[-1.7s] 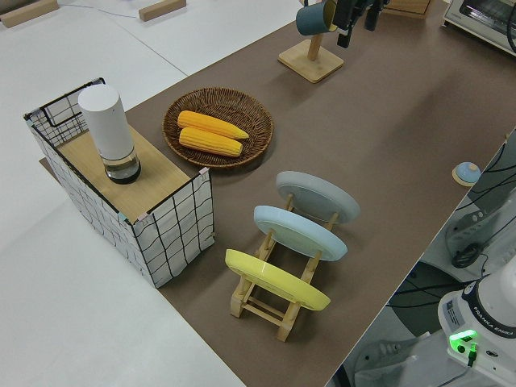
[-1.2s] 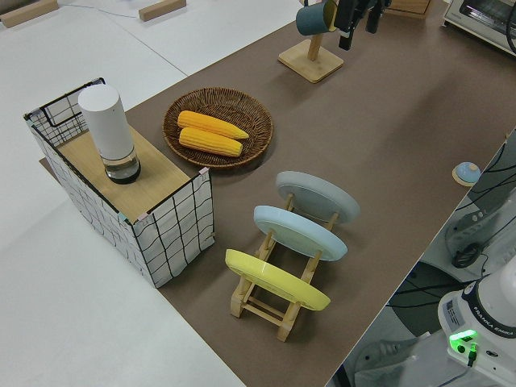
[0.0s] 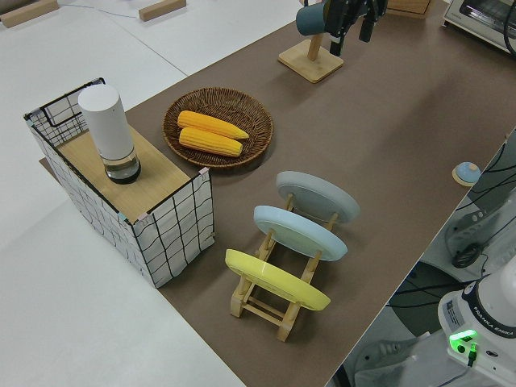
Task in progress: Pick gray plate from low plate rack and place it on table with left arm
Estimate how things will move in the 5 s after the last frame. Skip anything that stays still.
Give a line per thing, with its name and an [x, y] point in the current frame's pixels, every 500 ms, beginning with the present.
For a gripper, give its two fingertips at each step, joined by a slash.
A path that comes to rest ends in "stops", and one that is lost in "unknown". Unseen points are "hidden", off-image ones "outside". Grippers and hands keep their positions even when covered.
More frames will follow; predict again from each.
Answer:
robot's left gripper: [358, 44]/[331, 56] [337, 62]/[305, 77] [330, 81]/[298, 96] [329, 97]/[297, 112] [326, 119]/[295, 134] [325, 146]/[294, 157] [317, 170]/[286, 183] [315, 185]/[284, 200] [311, 192]/[289, 202] [306, 192]/[298, 195] [309, 188]/[304, 191]

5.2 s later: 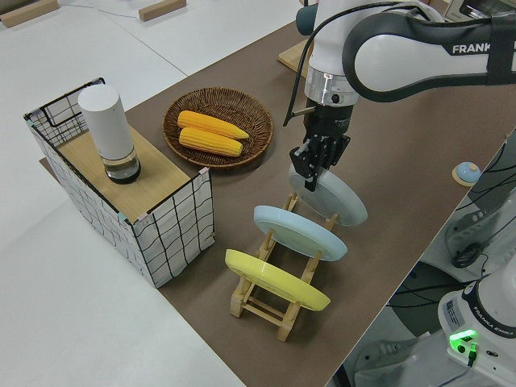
gray plate: [328, 193] [341, 178] [353, 162] [366, 146] [385, 130] [392, 130] [383, 138] [375, 147] [371, 155] [368, 163] [366, 169]
robot's left gripper: [313, 187]/[308, 189] [323, 174]/[318, 177] [333, 155]/[329, 157] [353, 135]/[349, 138] [370, 124]/[366, 128] [378, 125]/[375, 130] [369, 136]/[366, 140] [359, 150]/[355, 154] [355, 163]/[352, 167] [356, 165]/[352, 169] [360, 158]/[343, 177]

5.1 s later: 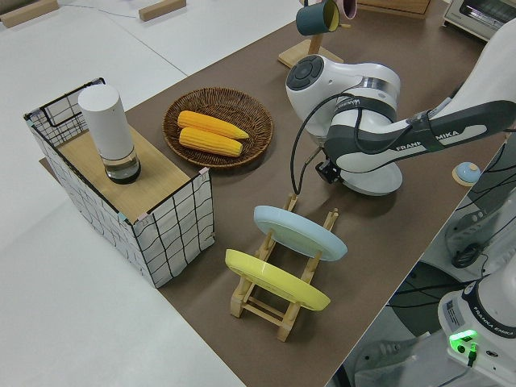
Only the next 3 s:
robot's left gripper: [360, 157]/[341, 178] [355, 145]/[331, 171] [345, 126]/[319, 150] [343, 80]/[319, 104] [340, 47]/[316, 69] [344, 46]/[321, 64] [342, 51]/[319, 70]

